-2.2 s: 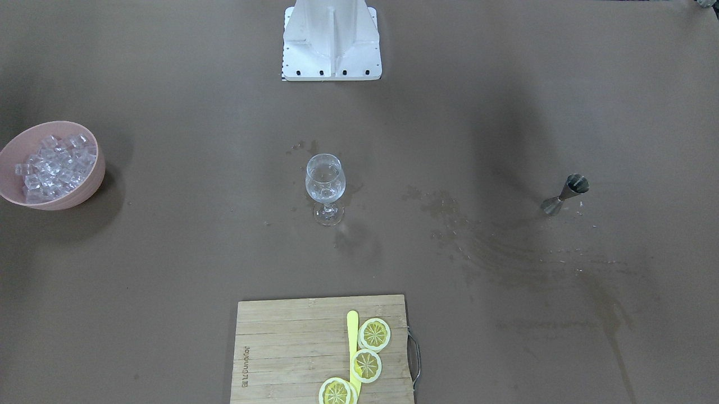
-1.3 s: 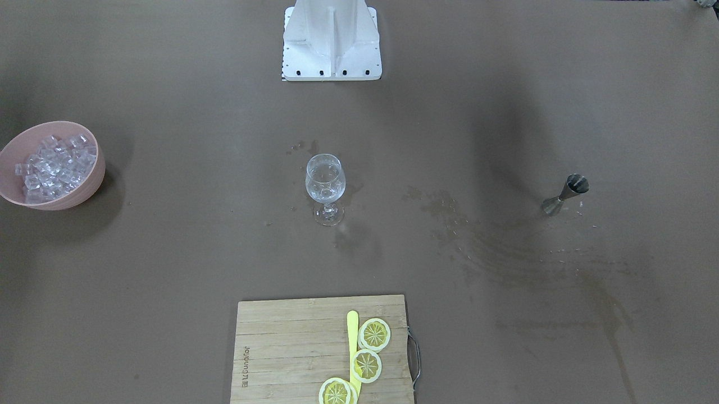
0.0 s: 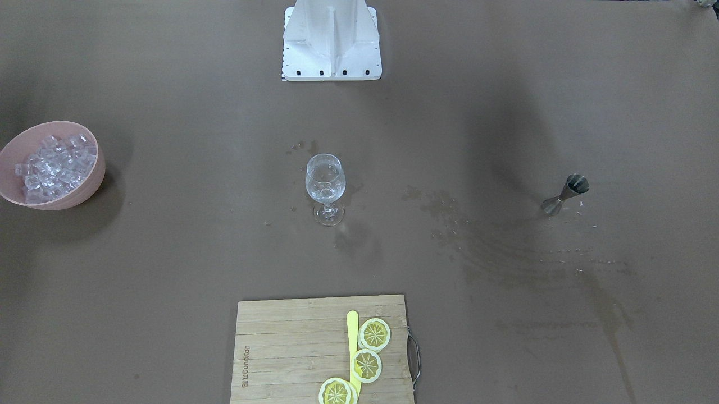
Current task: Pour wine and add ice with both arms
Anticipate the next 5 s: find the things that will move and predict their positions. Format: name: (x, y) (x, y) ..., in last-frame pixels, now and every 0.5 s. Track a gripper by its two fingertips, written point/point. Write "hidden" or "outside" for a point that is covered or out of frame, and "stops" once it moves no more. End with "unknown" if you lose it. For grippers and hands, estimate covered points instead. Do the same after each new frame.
robot's left gripper: outside outside outside (692, 121)/(647, 126) (664, 115)/(623, 115) (650, 120)/(610, 122) (607, 128)/(569, 133) (589, 136)/(552, 142) (590, 156)/(555, 161) (575, 168)/(540, 172) (566, 176)/(531, 180)

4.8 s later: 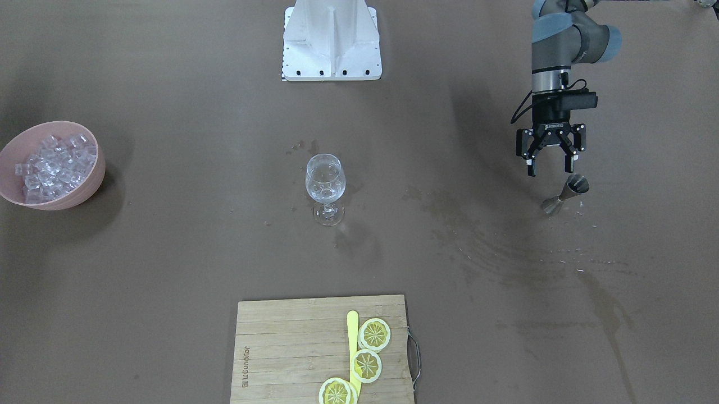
robot's left gripper: (568, 173)/(533, 176) (570, 178)/(535, 182) (579, 182)/(543, 187) (573, 188)/(541, 192) (571, 189)/(538, 194) (571, 190)/(540, 194) (575, 190)/(541, 195) (578, 191)/(542, 196) (578, 200)/(544, 205) (582, 203)/(549, 208) (575, 207)/(556, 209)

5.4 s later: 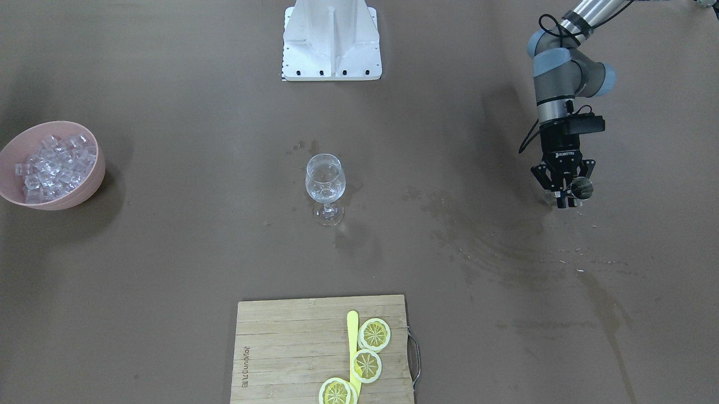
steel jigger: (568, 194) (573, 191) (559, 183) (544, 179) (509, 172) (455, 169) (413, 167) (390, 157) (368, 146) (358, 140) (354, 138)
robot's left gripper: (572, 207)/(563, 209) (578, 208)/(568, 208) (558, 201)/(549, 201) (544, 197)/(534, 197) (506, 193)/(496, 190) (451, 185)/(442, 181) (409, 185)/(399, 181) (390, 176)/(381, 171) (367, 166)/(359, 160) (357, 158)/(348, 152) (356, 156)/(347, 150)

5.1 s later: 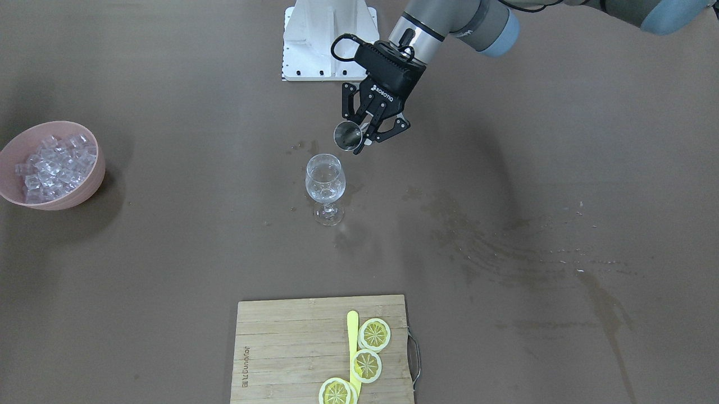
steel jigger: (354, 138) (350, 135) (346, 131) (343, 128) (345, 133) (348, 138) (349, 139) (355, 140) (352, 138) (350, 134) (349, 130)

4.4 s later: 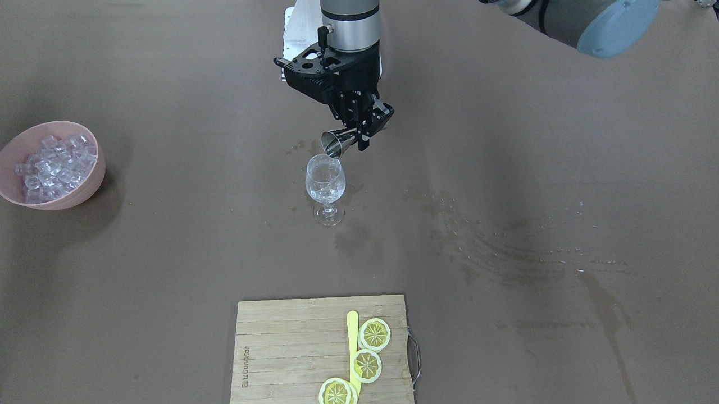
steel jigger: (351, 136) (349, 131) (348, 126) (346, 122) (343, 120) (358, 121) (388, 129) (436, 154) (485, 180) (503, 187) (516, 192)
robot's left gripper: (364, 150)/(356, 146) (361, 146)/(353, 142) (362, 141)/(354, 137) (360, 135)/(352, 131) (354, 136)/(347, 131) (372, 135)/(365, 131) (395, 145)/(386, 140) (431, 170)/(420, 165) (488, 198)/(475, 194) (546, 222)/(534, 220) (537, 219)/(527, 218)

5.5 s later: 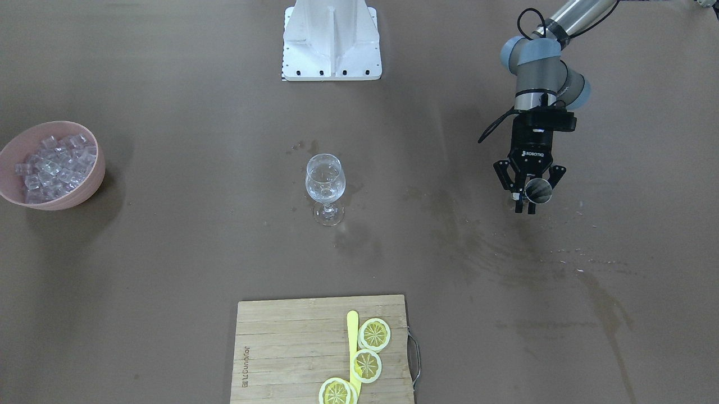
steel jigger: (530, 196) (523, 198) (515, 199) (512, 199) stops
robot's left gripper: (530, 215)/(520, 214) (524, 215)/(514, 215) (516, 217)/(506, 216) (513, 218)/(504, 217) (512, 217)/(502, 217) (515, 216)/(494, 215) (519, 214)/(487, 212) (529, 204)/(488, 199) (549, 180)/(508, 173) (585, 186)/(541, 178) (636, 194)/(592, 186)
robot's right gripper: outside outside outside outside outside outside outside outside outside outside (8, 168)/outside

